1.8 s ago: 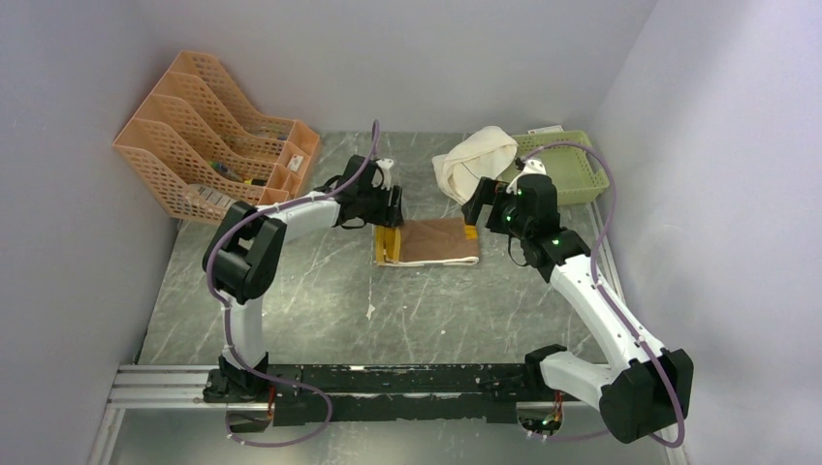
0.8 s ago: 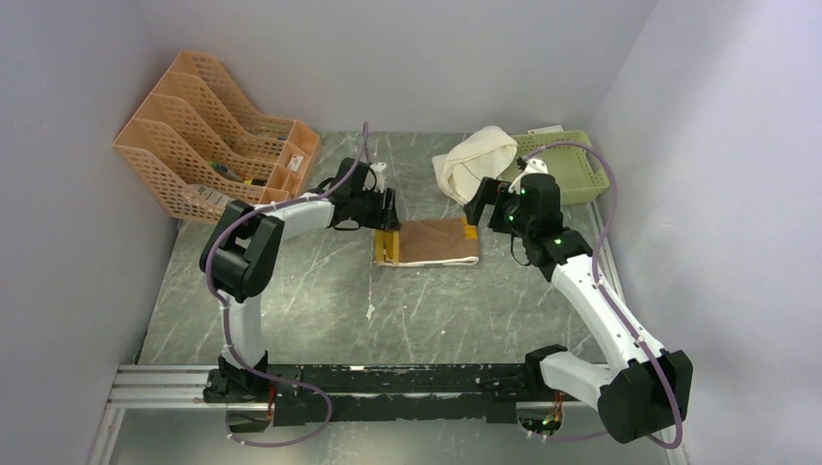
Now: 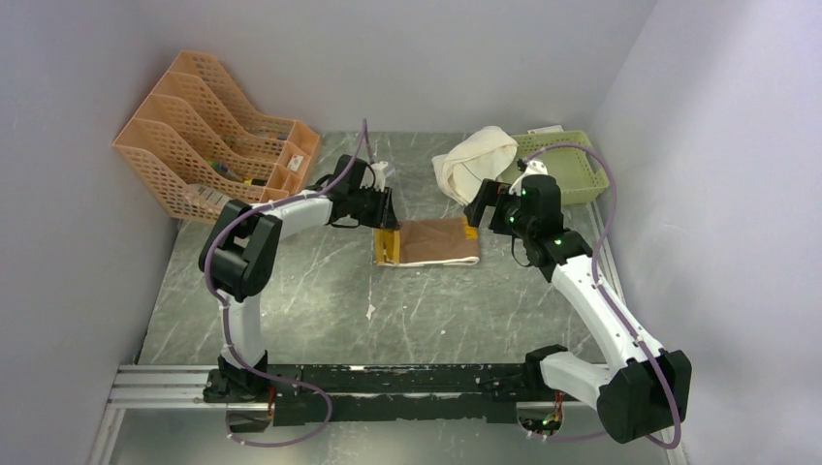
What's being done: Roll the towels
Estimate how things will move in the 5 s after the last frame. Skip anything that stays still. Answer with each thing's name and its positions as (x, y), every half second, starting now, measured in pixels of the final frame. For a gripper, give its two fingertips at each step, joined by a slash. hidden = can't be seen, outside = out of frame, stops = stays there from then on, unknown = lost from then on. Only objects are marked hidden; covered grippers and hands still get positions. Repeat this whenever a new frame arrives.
brown and yellow towel: (428, 243) (428, 243) (425, 242) (423, 240) (423, 241) (423, 242) (425, 249) (424, 254) (420, 254) (416, 254) (412, 253)
robot's left gripper: (393, 226)/(399, 227) (396, 223)/(396, 223) (388, 221)/(388, 221) (383, 219)/(383, 219) (379, 222)/(379, 222) (371, 224)/(384, 224) (358, 208)/(377, 205) (383, 273)/(400, 266) (399, 266)/(417, 259) (404, 241)/(421, 236) (390, 236)/(407, 233)
robot's right gripper: (466, 209)/(501, 214) (466, 211)/(501, 216) (463, 223)/(497, 228) (456, 236)/(481, 240) (449, 236)/(463, 238) (457, 244)/(458, 244) (462, 256)/(463, 257) (446, 270)/(446, 271) (437, 273)/(438, 274) (429, 280)/(429, 282) (424, 280)/(424, 282)

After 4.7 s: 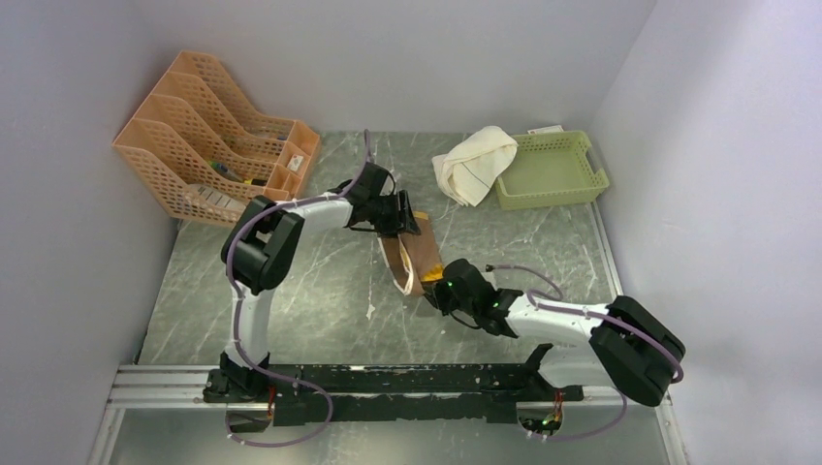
robot's left gripper: (404, 236)/(420, 233) (381, 227)/(399, 224) (383, 241)/(401, 238) (376, 263)/(395, 261) (379, 259)/(398, 257) (385, 246)/(403, 244) (385, 221)/(401, 220) (388, 209)/(405, 210) (381, 195)/(396, 195) (374, 206)/(390, 206) (372, 207)/(388, 206)
robot's right gripper: (421, 285)/(421, 287) (425, 280)/(425, 282) (414, 270)/(424, 289) (417, 281)/(451, 294) (427, 268)/(448, 266) (419, 252)/(428, 248) (419, 243)/(430, 238) (405, 283)/(420, 258) (407, 318)/(408, 285) (405, 300)/(404, 274) (403, 290)/(404, 282)

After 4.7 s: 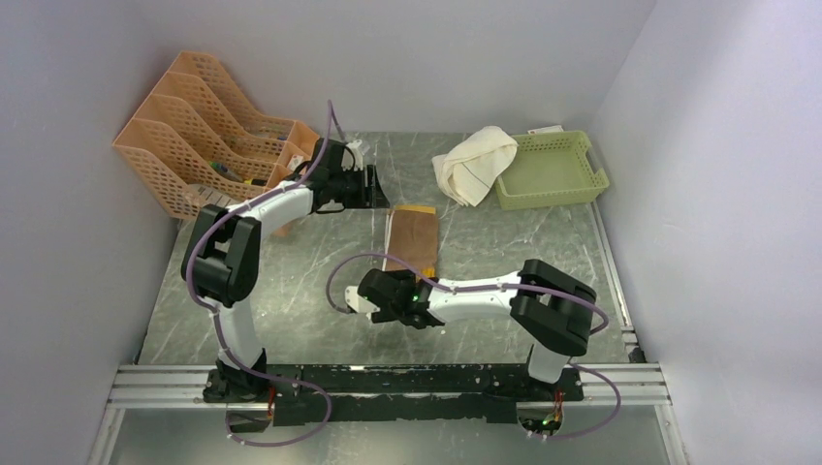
robot's left gripper: (374, 205)/(390, 205) (367, 205)/(384, 205) (351, 226)/(367, 230) (362, 246)/(377, 261) (377, 245)/(383, 276) (394, 257)/(394, 289) (398, 259)/(398, 287) (399, 260)/(400, 281) (396, 258)/(398, 274) (401, 252)/(402, 269) (402, 259)/(402, 274)
robot's right gripper: (402, 298)/(401, 275) (399, 279)/(400, 274) (393, 266)/(393, 262) (399, 279)/(399, 277) (395, 269)/(395, 268) (399, 265)/(399, 264) (398, 267)/(398, 266) (399, 268)/(399, 266) (408, 253)/(414, 241) (431, 246)/(459, 225) (413, 270)/(434, 236)

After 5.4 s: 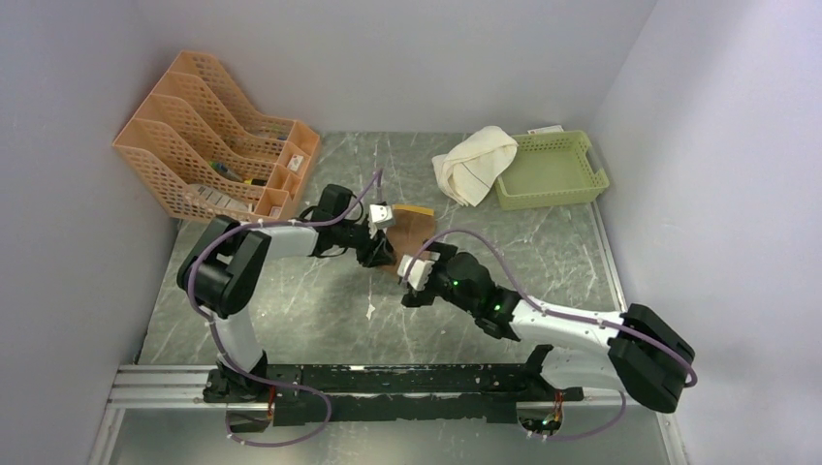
brown and yellow towel: (408, 244) (408, 244) (408, 244) (407, 241) (399, 242) (393, 260) (392, 281) stops
robot's left gripper: (393, 250)/(396, 264) (394, 252)/(397, 264) (393, 251)/(396, 262) (392, 250)/(394, 261) (375, 217)/(380, 231) (370, 228)/(374, 251) (379, 275)/(380, 300) (383, 296)/(384, 314) (390, 296)/(390, 304) (388, 297)/(389, 303) (381, 288)/(382, 294)
robot's right gripper: (408, 280)/(422, 244) (405, 300)/(410, 265) (398, 279)/(404, 250) (408, 272)/(410, 260) (405, 263)/(406, 258) (394, 295)/(393, 292) (399, 312)/(398, 309) (397, 310)/(396, 307) (401, 319)/(394, 300) (415, 273)/(430, 251) (405, 259)/(430, 235)

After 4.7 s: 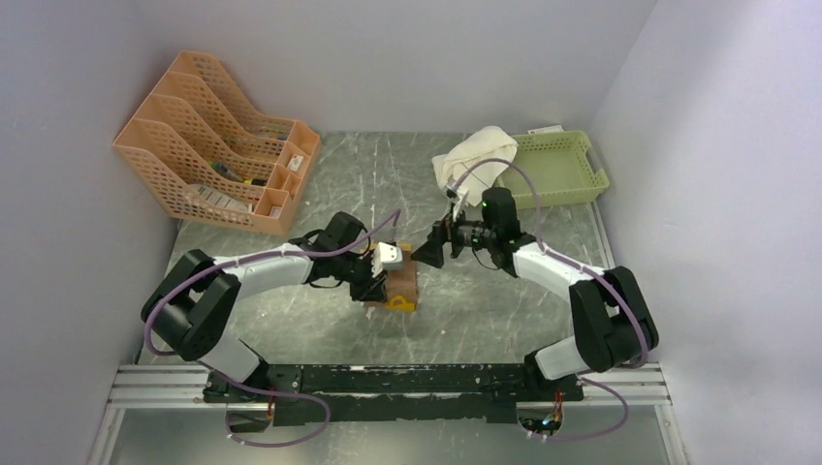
robot's left gripper: (386, 295)/(386, 300) (379, 286)/(380, 292) (377, 283)/(378, 289) (377, 288)/(378, 295) (378, 291)/(378, 298) (379, 290)/(379, 298) (367, 247)/(371, 270) (358, 247)/(363, 279) (371, 264)/(374, 298) (378, 279)/(378, 313) (381, 277)/(381, 307)
robot's right gripper: (411, 256)/(427, 238) (432, 241)/(462, 233) (398, 323)/(418, 294) (395, 315)/(407, 282) (384, 317)/(391, 285) (389, 303)/(393, 289) (386, 304)/(388, 296) (377, 296)/(378, 289) (386, 291)/(387, 285) (390, 291)/(389, 286) (394, 287)/(395, 277)

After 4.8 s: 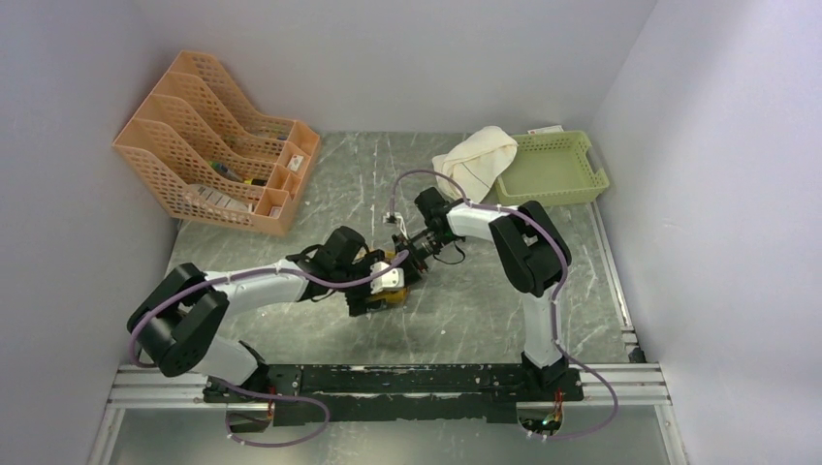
brown and yellow towel: (384, 280) (385, 279) (387, 279) (384, 277) (382, 274) (382, 271) (378, 272) (368, 278) stops
robot's left gripper: (378, 278)/(379, 309) (385, 283)/(384, 296) (388, 282)/(387, 291) (387, 282)/(385, 288) (387, 282)/(385, 287) (385, 280)/(383, 286) (373, 235)/(370, 258) (359, 240)/(361, 271) (365, 265)/(369, 296) stops
robot's right gripper: (390, 290)/(389, 284) (421, 232)/(435, 222) (414, 257)/(434, 232) (397, 285)/(405, 254) (396, 305)/(398, 278) (393, 279)/(393, 275) (387, 280)/(387, 277) (377, 281)/(377, 278) (372, 285)/(372, 282) (378, 287)/(378, 284) (385, 286)/(385, 275)

